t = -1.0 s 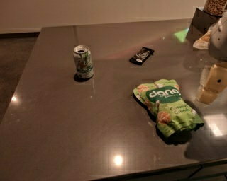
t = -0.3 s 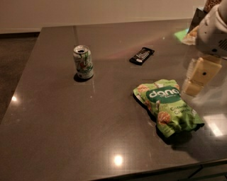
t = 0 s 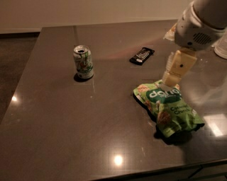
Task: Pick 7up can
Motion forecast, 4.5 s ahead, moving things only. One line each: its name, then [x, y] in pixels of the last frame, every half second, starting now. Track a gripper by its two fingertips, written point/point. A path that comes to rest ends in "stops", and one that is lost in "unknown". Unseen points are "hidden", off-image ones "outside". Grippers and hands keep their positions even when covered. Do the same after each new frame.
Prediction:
green and white 7up can: [83, 62] [83, 62] [83, 62] [83, 62] [83, 62] [83, 62] [83, 62] [86, 57] [89, 47] [88, 39]
robot gripper: [164, 88]/[165, 38] [134, 79]/[141, 34] [108, 75]/[120, 34] [90, 72]/[104, 34] [78, 71]/[93, 35] [76, 70]/[89, 40] [77, 66]/[86, 47] [81, 59]/[86, 46] [85, 49]/[90, 35] [85, 41]/[89, 27]

